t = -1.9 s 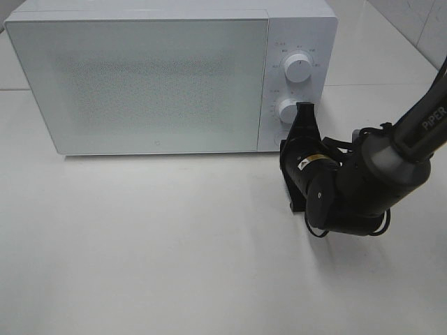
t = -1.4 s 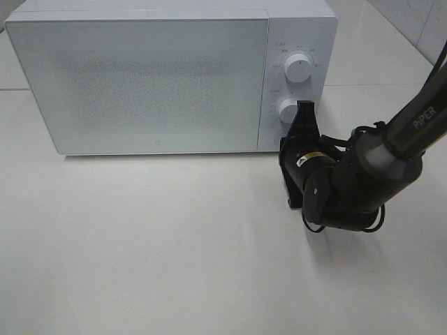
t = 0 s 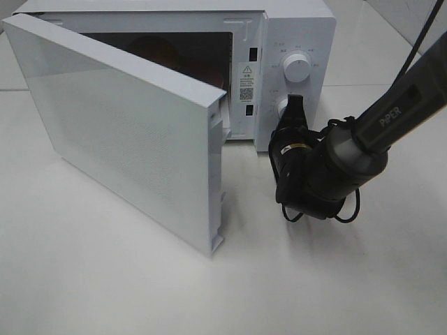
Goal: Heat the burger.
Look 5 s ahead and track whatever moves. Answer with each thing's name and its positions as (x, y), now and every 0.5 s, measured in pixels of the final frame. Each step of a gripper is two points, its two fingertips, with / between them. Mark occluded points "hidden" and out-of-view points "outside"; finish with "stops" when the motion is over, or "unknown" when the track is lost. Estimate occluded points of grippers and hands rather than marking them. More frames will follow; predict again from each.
white microwave door: (122, 128) (96, 149) stops
right gripper: (282, 135)/(281, 140) (282, 135)/(281, 140) (284, 135)/(283, 140) (290, 147)/(289, 153) (305, 142)/(297, 165) (319, 136)/(304, 178) (328, 126)/(312, 186) (326, 111)/(321, 187) (318, 97)/(320, 192) (291, 78)/(296, 183) (253, 56)/(261, 156)

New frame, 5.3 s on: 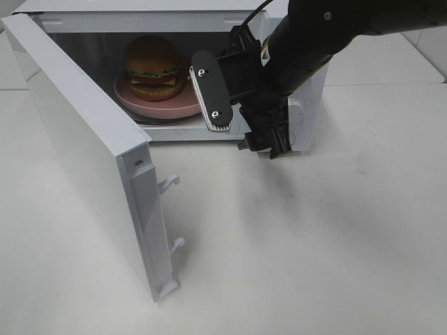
burger: (154, 68) (154, 68) (154, 68) (154, 68) (155, 69) (156, 70) (154, 80) (145, 98) (149, 102) (173, 111) (198, 114)
pink plate: (169, 88) (169, 88) (169, 88) (169, 88) (171, 89) (173, 91) (172, 100) (164, 116) (170, 119) (196, 129) (223, 136)
right gripper: (229, 50)/(239, 146) (208, 56)/(216, 141) (187, 62)/(193, 137) (177, 70)/(181, 136) (179, 84)/(182, 128) (186, 100)/(187, 115) (191, 110)/(193, 119) (196, 124)/(198, 133) (210, 126)/(212, 136) (244, 138)/(248, 149) (279, 150)/(284, 162)

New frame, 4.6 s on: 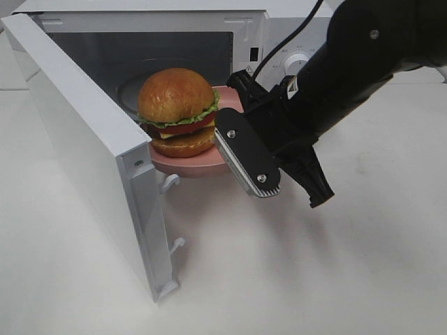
burger: (178, 113) (203, 114) (255, 126) (308, 139) (363, 147) (426, 134) hidden hidden hidden hidden hidden
pink plate: (201, 131) (229, 137) (285, 155) (341, 174) (394, 186) (438, 176) (446, 172) hidden hidden hidden hidden
right gripper: (251, 140)/(255, 151) (286, 152)/(291, 165) (338, 187)/(344, 202) (389, 221)/(398, 239) (430, 248)/(440, 269) outside outside outside outside outside outside

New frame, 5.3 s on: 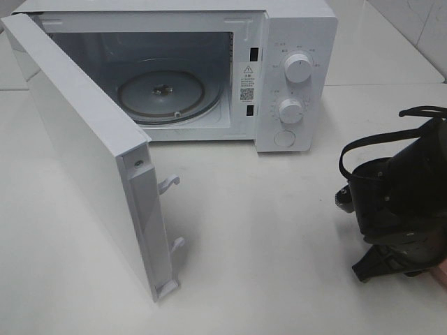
right gripper: (437, 248)/(434, 265) (433, 248)/(437, 269) (430, 247)/(439, 272) (426, 247)/(441, 276) outside outside outside outside outside outside outside

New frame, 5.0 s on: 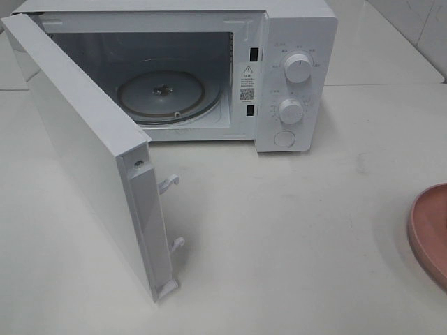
white microwave door: (95, 149) (95, 149) (95, 149) (95, 149) (95, 149) (95, 149) (95, 149) (117, 133) (133, 113) (146, 95) (147, 89)
left gripper: outside outside outside outside outside outside (29, 118)/(33, 126) (85, 122)/(88, 129) (127, 101)/(131, 107) (168, 80)/(171, 85) (197, 73)/(201, 77)

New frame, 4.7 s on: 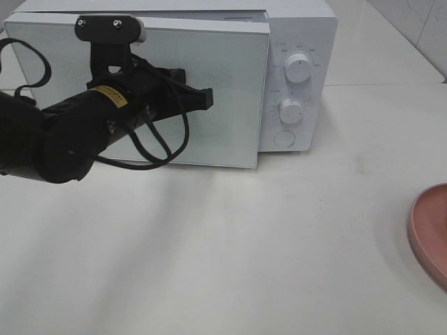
left gripper: (180, 73)/(184, 77) (207, 73)/(212, 77) (212, 68)/(217, 72) (196, 112)/(200, 117) (192, 191)/(200, 198) (96, 194)/(105, 202) (6, 150)/(15, 157) outside outside outside outside

